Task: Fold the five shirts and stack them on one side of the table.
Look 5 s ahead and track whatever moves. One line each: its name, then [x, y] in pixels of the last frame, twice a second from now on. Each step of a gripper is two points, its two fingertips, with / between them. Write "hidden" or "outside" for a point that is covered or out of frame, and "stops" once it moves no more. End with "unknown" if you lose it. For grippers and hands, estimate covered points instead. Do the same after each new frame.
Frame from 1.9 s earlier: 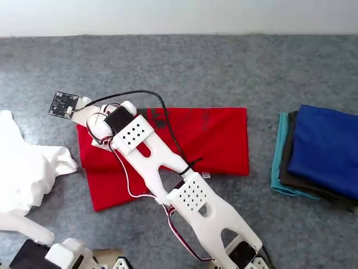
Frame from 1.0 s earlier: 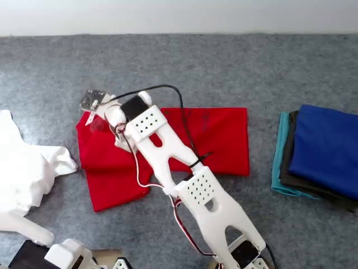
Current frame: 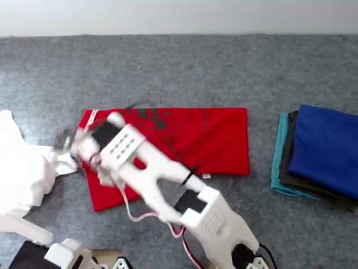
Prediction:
red shirt: [157, 149] [157, 149] [157, 150] [162, 145] stops
right gripper: [116, 170]/[121, 173] [104, 198]/[118, 200] [110, 193]/[114, 194] [111, 158]/[115, 161] [119, 138]/[123, 141] [122, 134]/[128, 139] [120, 145]/[127, 151] [133, 139]/[138, 143] [139, 151]/[143, 154] [157, 144]/[161, 147] [123, 133]/[126, 136]

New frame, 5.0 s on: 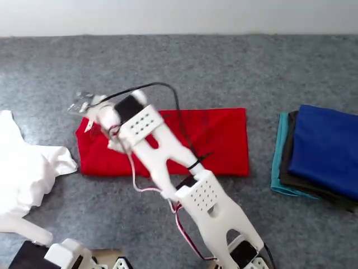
red shirt: [163, 143] [163, 143] [163, 143] [163, 143] [163, 143] [163, 143] [165, 145] [179, 147] [164, 147] [146, 147] [143, 147]
right gripper: [123, 133]/[126, 136] [115, 137]/[119, 140] [136, 115]/[140, 119] [186, 112]/[188, 121] [226, 121]/[226, 137] [227, 132]/[227, 146] [232, 141]/[232, 147] [243, 132]/[244, 137] [190, 132]/[193, 136] [132, 133]/[136, 136] [116, 123]/[120, 127]

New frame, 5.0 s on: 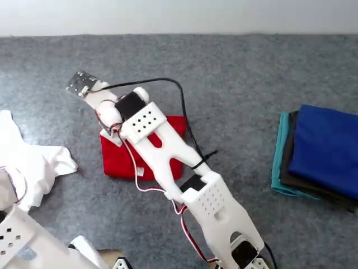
red shirt: [143, 147] [143, 147] [143, 148] [142, 150] [142, 150] [142, 150] [143, 149] [144, 149] [144, 149] [144, 149] [155, 151]
right gripper: [116, 123]/[120, 127] [141, 114]/[147, 121] [116, 154]/[121, 157] [138, 123]/[143, 128] [167, 158]/[171, 164] [147, 124]/[152, 131] [152, 120]/[156, 126] [158, 124]/[162, 130] [163, 139]/[167, 150] [164, 156]/[168, 166] [178, 157]/[182, 163]

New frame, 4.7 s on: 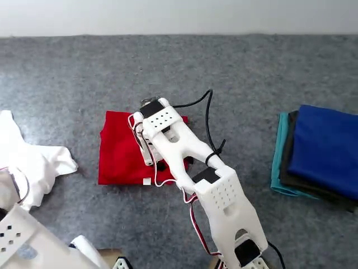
red shirt: [144, 149] [163, 152] [182, 155] [191, 153] [193, 148] [193, 148] [193, 148] [193, 148] [196, 145] [199, 141] [224, 136]
right gripper: [163, 164]/[167, 171] [188, 153]/[192, 158] [213, 141]/[218, 145] [220, 129]/[225, 134] [215, 117]/[219, 123] [203, 121]/[202, 132] [192, 127]/[186, 141] [202, 120]/[192, 134] [206, 119]/[198, 130] [213, 113]/[209, 120] [239, 111]/[237, 116]

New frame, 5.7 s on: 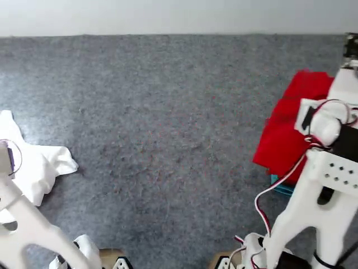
red shirt: [302, 126] [310, 131] [319, 135] [324, 138] [324, 138] [324, 138] [324, 138] [325, 138] [332, 140] [336, 146] [338, 151]
right gripper: [313, 115]/[312, 120] [323, 124]/[322, 129] [333, 132]/[332, 138] [338, 141]/[337, 147] [335, 149]/[334, 156] [332, 157]/[332, 165] [327, 162]/[328, 169] [331, 162]/[334, 167] [350, 156]/[354, 160] [351, 164]/[355, 167] [346, 163]/[350, 167]

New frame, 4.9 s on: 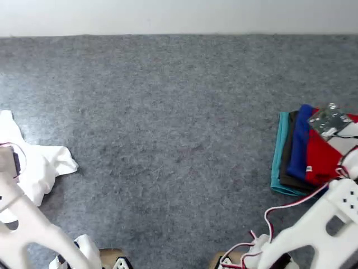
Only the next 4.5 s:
white shirt: [25, 168] [25, 168] [25, 168] [25, 168] [25, 168] [25, 168] [25, 168] [25, 168] [25, 168] [28, 146]
left gripper: [9, 174]/[3, 175] [9, 174]/[3, 175] [9, 174]/[3, 175] [9, 174]/[3, 175] [34, 177]/[29, 188] [44, 167]/[38, 181] [55, 157]/[48, 174] [65, 147]/[57, 167] [59, 155]/[57, 160] [57, 90]/[56, 95]
right gripper: [348, 163]/[353, 167] [334, 164]/[338, 169] [324, 166]/[327, 170] [299, 171]/[302, 177] [285, 184]/[287, 189] [284, 187]/[286, 192] [283, 189]/[285, 194] stops

